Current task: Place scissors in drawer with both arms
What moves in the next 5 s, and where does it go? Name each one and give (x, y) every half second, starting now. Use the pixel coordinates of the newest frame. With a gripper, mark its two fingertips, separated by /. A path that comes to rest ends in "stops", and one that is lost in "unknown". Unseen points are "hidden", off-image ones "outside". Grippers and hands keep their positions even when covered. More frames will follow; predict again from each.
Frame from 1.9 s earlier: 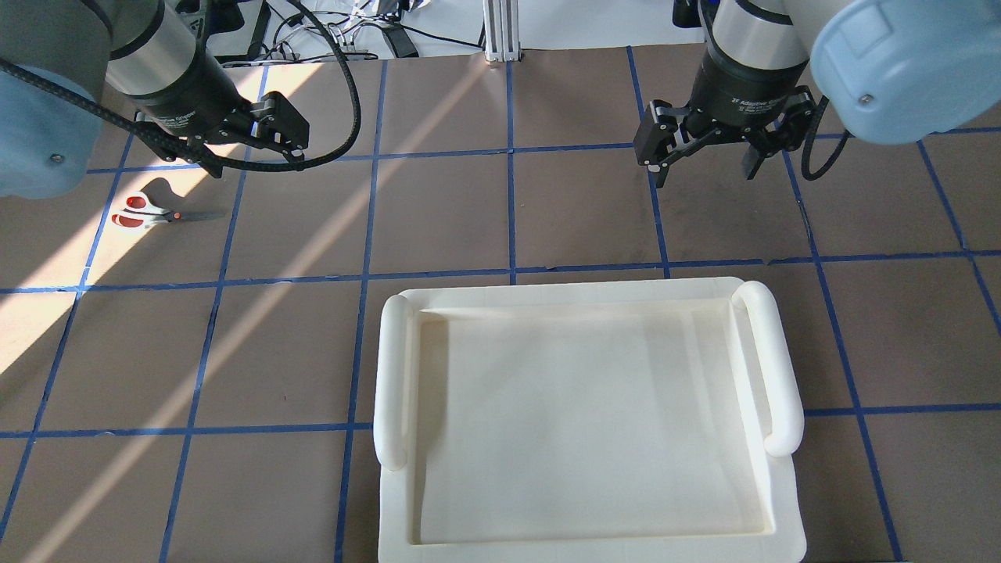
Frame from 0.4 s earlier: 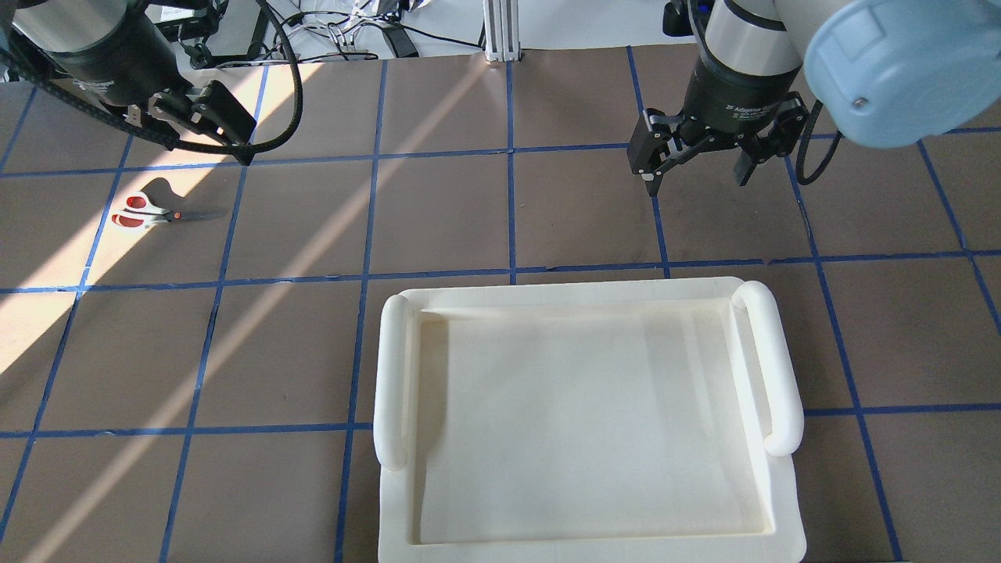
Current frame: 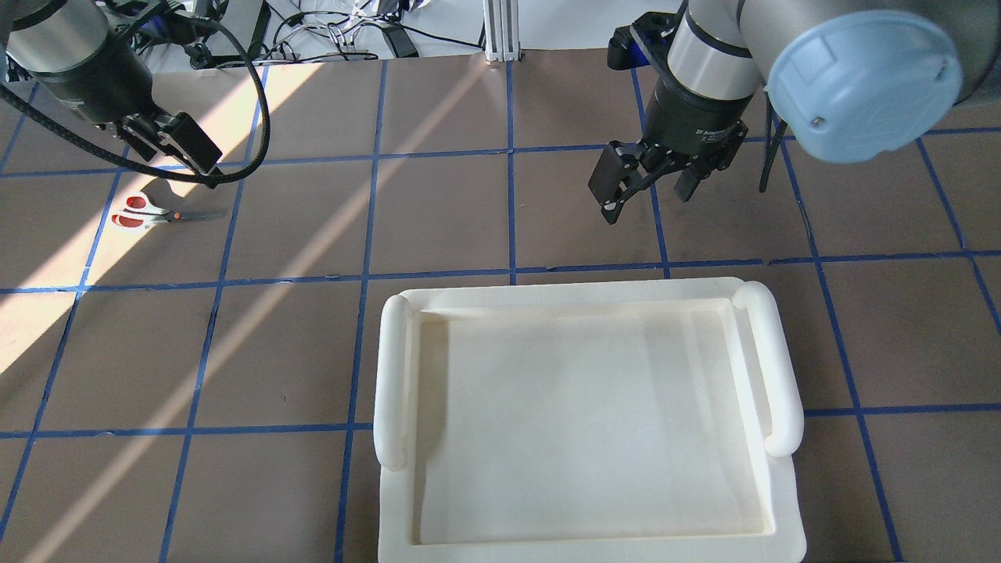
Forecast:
robot's left gripper: (159, 157)/(217, 182) (131, 163)/(166, 200) (115, 170)/(126, 215) (127, 180)/(122, 227) (147, 198)/(134, 242) (157, 203)/(143, 246) (166, 201)/(153, 244) (170, 202)/(158, 245) (171, 209)/(161, 243) (167, 223)/(165, 227) (166, 216)/(165, 220)
robot's right gripper: (610, 217)/(677, 197) (576, 212)/(622, 180) (577, 244)/(590, 199) (559, 275)/(550, 230) (563, 285)/(548, 248) (567, 299)/(553, 264) (562, 289)/(550, 255) (560, 298)/(550, 268) (561, 306)/(551, 277) (563, 311)/(554, 283) (561, 313)/(553, 285)

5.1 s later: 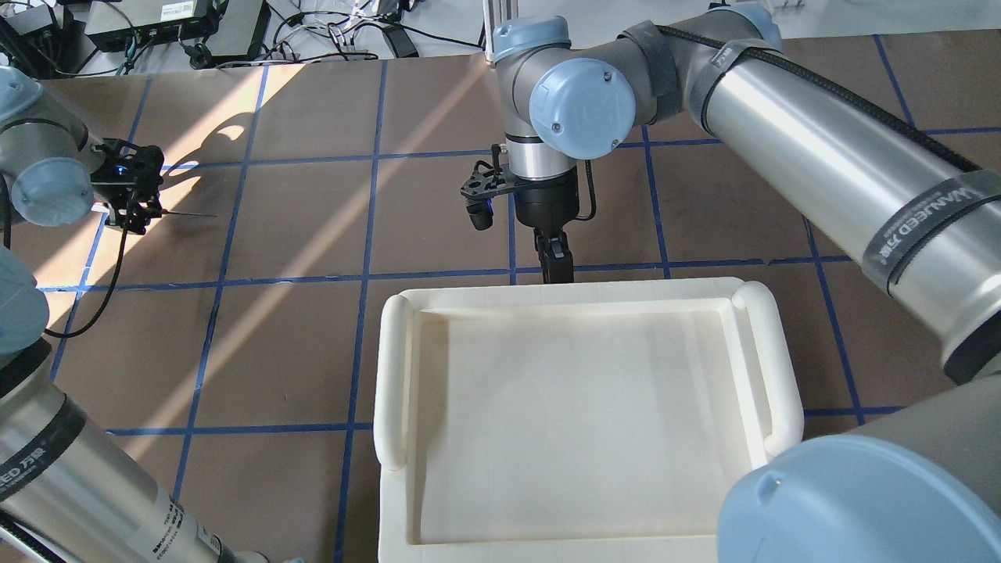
orange-handled scissors: (153, 211) (157, 200) (166, 190) (180, 181) (191, 174) (192, 174) (192, 174) (208, 166) (245, 157) (318, 153) (398, 169)
wooden drawer with white handle: hidden hidden hidden hidden (557, 322) (555, 296) (554, 277) stops
white plastic tray: (588, 422) (588, 419) (587, 413) (586, 405) (585, 400) (585, 406) (587, 418) stops
robot's left gripper: (166, 214)/(164, 218) (167, 204)/(166, 208) (186, 190)/(184, 195) (206, 181)/(205, 186) (209, 180)/(207, 184) (209, 180)/(208, 184) (209, 179)/(208, 184) (218, 175)/(217, 179) (261, 163)/(260, 168) (325, 158)/(324, 163) (410, 178)/(409, 183)
robot's right gripper: (561, 313)/(553, 286) (560, 314)/(553, 290) (559, 303)/(555, 289) (557, 278)/(554, 266) (557, 248)/(554, 236) (558, 223)/(555, 210) (555, 194)/(552, 178) (563, 189)/(557, 161) (610, 168)/(603, 116) (703, 195)/(722, 136) (748, 224)/(810, 179)

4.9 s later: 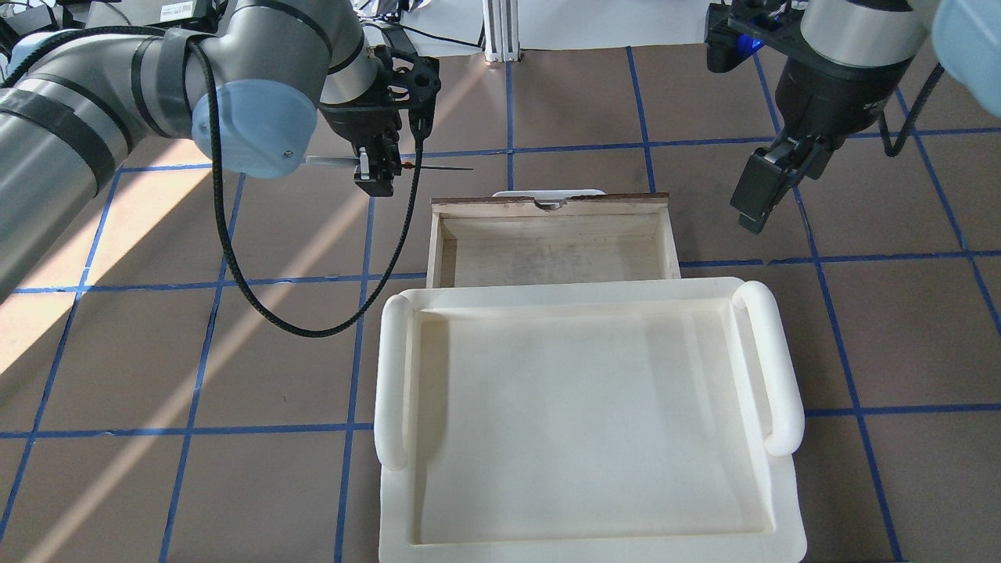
orange-handled scissors: (386, 164) (468, 200) (501, 234) (508, 250) (510, 264) stops
robot's left gripper: (400, 174)/(400, 179) (470, 205)/(470, 211) (502, 243)/(502, 248) (511, 257)/(511, 263) (511, 243)/(511, 276) (497, 217)/(509, 267) (442, 176)/(483, 218) (337, 136)/(405, 153) (240, 137)/(316, 134) (195, 156)/(274, 149) (199, 173)/(278, 161)
robot's right gripper: (749, 225)/(805, 177) (734, 203)/(823, 184) (721, 172)/(812, 164) stops

